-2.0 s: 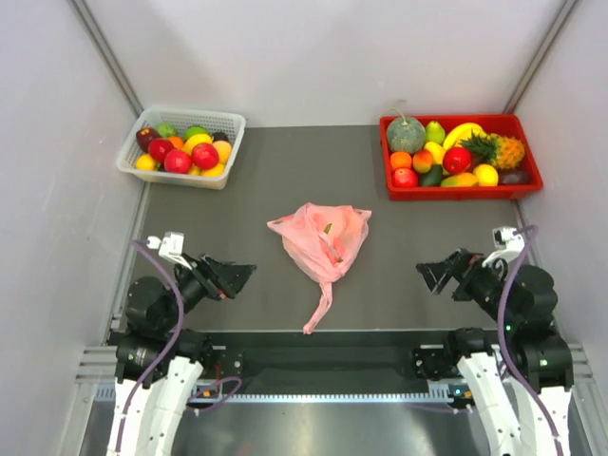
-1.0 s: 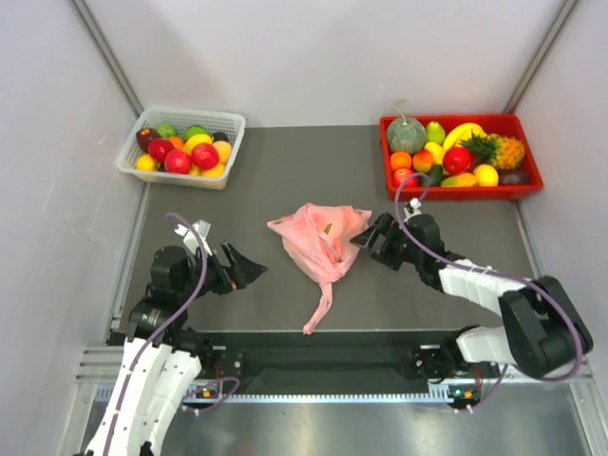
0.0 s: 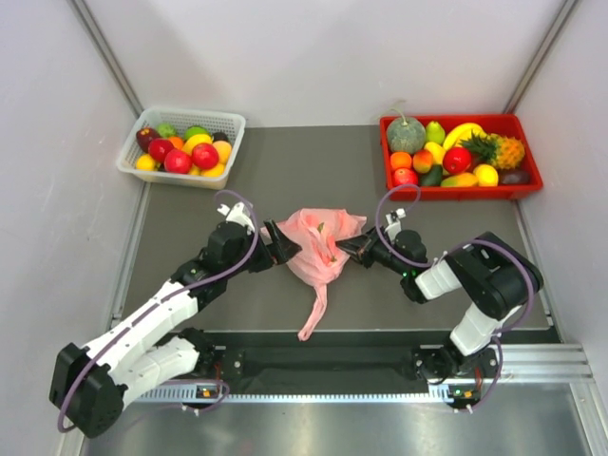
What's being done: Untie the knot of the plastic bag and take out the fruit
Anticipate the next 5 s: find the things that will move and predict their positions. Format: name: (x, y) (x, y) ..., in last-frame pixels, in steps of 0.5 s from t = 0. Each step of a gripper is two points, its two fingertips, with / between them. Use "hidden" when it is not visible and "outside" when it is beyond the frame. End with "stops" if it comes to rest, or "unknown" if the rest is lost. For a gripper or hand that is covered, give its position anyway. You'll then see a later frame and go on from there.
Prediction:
pink plastic bag: (316, 247) (316, 253) (314, 249) (307, 239) (306, 238) (304, 240) (315, 238) (326, 236) (322, 239) (317, 236) (316, 236)
yellow pear-shaped fruit: hidden hidden hidden (320, 249) (325, 248) (327, 249) hidden hidden (343, 246) (333, 242) (332, 241)
orange: hidden hidden hidden hidden (331, 218) hidden hidden (346, 212) (344, 213) (342, 220) (339, 223)
robot's left gripper: (275, 256)/(299, 247) (296, 262)/(318, 253) (283, 248)/(283, 248) (251, 242)/(251, 242) (261, 248)/(261, 248) (270, 248)/(270, 248) (271, 253)/(271, 253) (271, 238)/(275, 237) (262, 199)/(289, 199) (302, 212)/(330, 225) (315, 207)/(340, 227)
robot's right gripper: (335, 243)/(335, 243) (327, 248)/(327, 248) (348, 248)/(348, 248) (392, 225)/(392, 225) (364, 222)/(389, 224) (315, 250)/(346, 241) (356, 235)/(356, 235) (396, 233)/(396, 233) (381, 236)/(381, 236) (370, 226)/(370, 226) (367, 226)/(367, 226)

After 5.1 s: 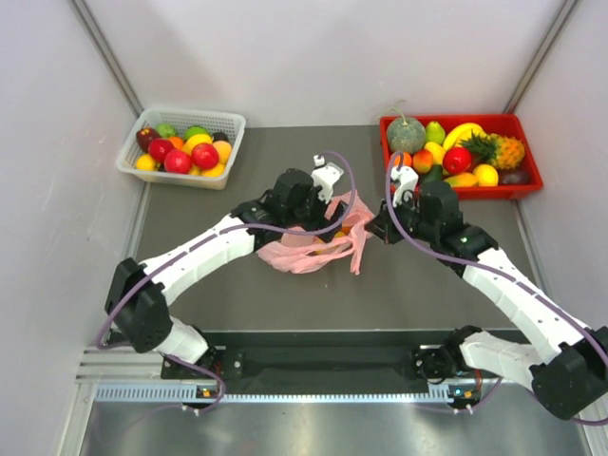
pink plastic bag: (316, 236) (318, 228) (318, 216) (318, 219) (314, 227) (312, 237) (313, 237) (315, 237) (312, 237) (309, 238) (299, 245)
yellow pear-shaped fruit: (332, 240) (333, 231) (326, 214) (318, 217) (321, 227) hidden hidden (324, 231) (322, 232) (314, 232) (298, 241)
orange: (339, 223) (333, 214) (319, 201) (316, 205) hidden hidden hidden hidden hidden hidden hidden
robot's left gripper: (314, 208)/(339, 227) (317, 197)/(317, 197) (299, 170)/(299, 170) (304, 174)/(304, 174) (305, 219)/(305, 219) (316, 243)/(316, 243) (316, 239)/(316, 239) (314, 229)/(314, 229) (313, 241)/(313, 241) (309, 238)/(309, 238) (284, 259)/(284, 259)
robot's right gripper: (366, 226)/(366, 226) (369, 213)/(369, 213) (360, 196)/(360, 196) (359, 211)/(359, 211) (360, 242)/(390, 238) (329, 301)/(343, 289) (320, 269)/(330, 264) (316, 241)/(348, 241) (307, 224)/(335, 226) (304, 210)/(313, 211) (334, 230)/(334, 230)

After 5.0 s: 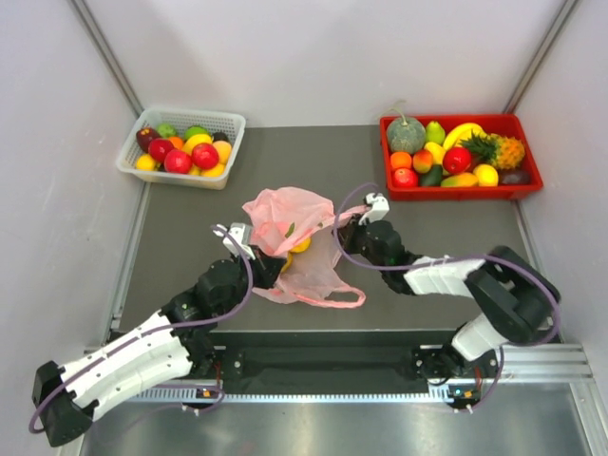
pink plastic bag: (299, 245) (294, 249) (292, 248) (288, 249) (288, 248) (288, 247) (289, 247) (289, 248) (289, 247) (287, 250) (285, 252)
yellow pear-shaped fruit: (298, 241) hidden (295, 246) (296, 244) (323, 249) (332, 272) (417, 218) (475, 179) (487, 172) stops
yellow-orange mango: (284, 259) (284, 261) (282, 262) (282, 259) (281, 259) hidden hidden hidden hidden hidden (272, 265)
robot's left gripper: (284, 259)/(284, 259) (280, 268)/(280, 268) (282, 267)/(282, 267) (285, 272)/(285, 272) (280, 271)/(280, 271) (278, 271)/(278, 271) (279, 269)/(279, 269) (282, 269)/(282, 269) (282, 265)/(282, 265) (271, 271)/(271, 271) (264, 275)/(264, 275)
robot's right gripper: (334, 230)/(334, 230) (297, 257)/(310, 251) (281, 238)/(311, 234) (283, 236)/(303, 235) (313, 242)/(334, 238) (331, 285)/(347, 274) (421, 209)/(445, 217) (484, 152)/(501, 169) (478, 144)/(501, 167) (386, 207)/(408, 211) (334, 275)/(334, 275)

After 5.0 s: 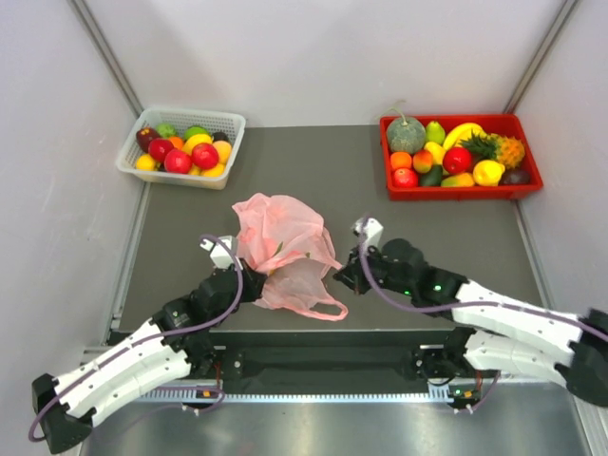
yellow-orange mango: (272, 265) (273, 264) hidden (275, 255) hidden (299, 266) (313, 286) hidden (452, 134) stops
robot's left gripper: (264, 275)/(264, 275) (265, 272)/(265, 272) (270, 271)/(270, 271) (261, 277)/(261, 277) (279, 283)/(279, 283) (274, 280)/(274, 280) (272, 278)/(272, 278) (274, 276)/(274, 276) (277, 275)/(277, 275) (277, 273)/(277, 273) (275, 269)/(275, 269)
robot's right gripper: (334, 275)/(334, 275) (286, 270)/(292, 266) (261, 270)/(286, 259) (255, 267)/(282, 258) (266, 257)/(290, 250) (279, 279)/(300, 266) (338, 264)/(361, 254) (443, 162)/(468, 176) (458, 113)/(480, 127) (456, 108)/(484, 123) (382, 190)/(410, 192)

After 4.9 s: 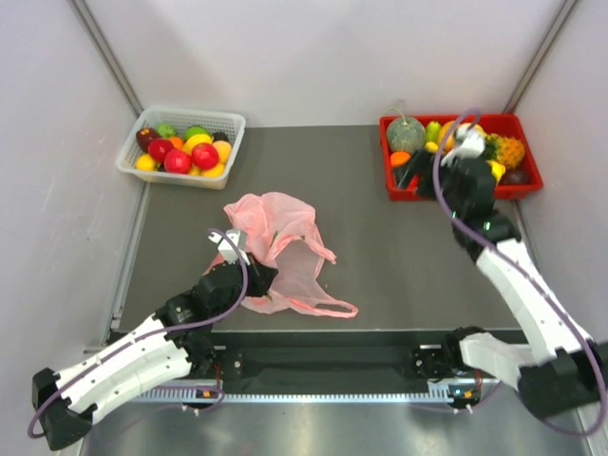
pink plastic bag: (275, 254) (275, 254) (275, 257) (275, 260) (273, 260) (272, 259) (267, 265) (265, 268) (271, 278) stops
robot's left gripper: (276, 270)/(276, 270) (265, 268)/(275, 268) (228, 247)/(261, 238) (234, 233)/(266, 226) (260, 224)/(260, 224) (266, 224)/(266, 224) (267, 236)/(267, 236) (263, 243)/(263, 243) (258, 256)/(258, 256) (260, 254)/(260, 254) (261, 262)/(261, 262)
robot's right gripper: (395, 168)/(425, 174) (317, 272)/(338, 259) (289, 269)/(312, 256) (285, 273)/(306, 259) (285, 274)/(307, 261) (289, 273)/(311, 264) (279, 284)/(303, 273) (284, 289)/(311, 275) (292, 309)/(311, 293) (269, 311)/(293, 291) (268, 283)/(297, 266)

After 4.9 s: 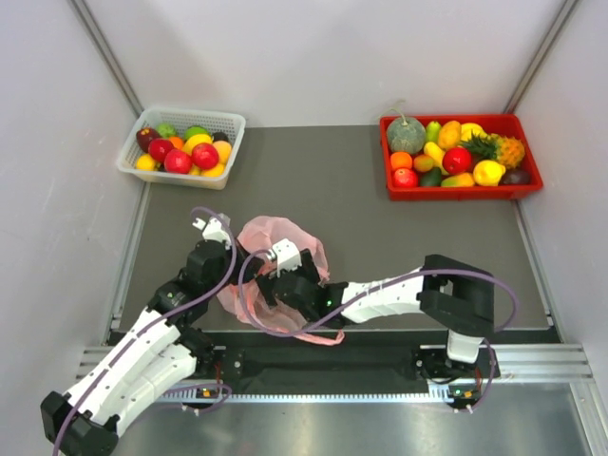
pink plastic bag: (273, 276) (274, 272) (274, 273) (275, 273) (277, 275) (282, 273) (296, 263) (310, 261) (317, 265) (306, 269) (296, 267)
orange: hidden hidden (314, 276) hidden (433, 143) stops
robot's left gripper: (261, 261)/(261, 261) (264, 261)/(264, 261) (262, 260)/(262, 260) (264, 258)/(264, 258) (269, 260)/(269, 260) (272, 255)/(272, 255) (283, 230)/(283, 230) (313, 227)/(313, 227) (308, 249)/(308, 249) (286, 264)/(286, 264) (259, 271)/(259, 271)
robot's right gripper: (266, 284)/(295, 267) (274, 280)/(289, 270) (308, 289)/(325, 275) (400, 184)/(424, 188) (425, 124)/(446, 134) (419, 143)/(449, 155) (371, 256)/(379, 253) (333, 297)/(333, 297) (312, 293)/(338, 278) (294, 296)/(321, 280) (288, 295)/(315, 278)

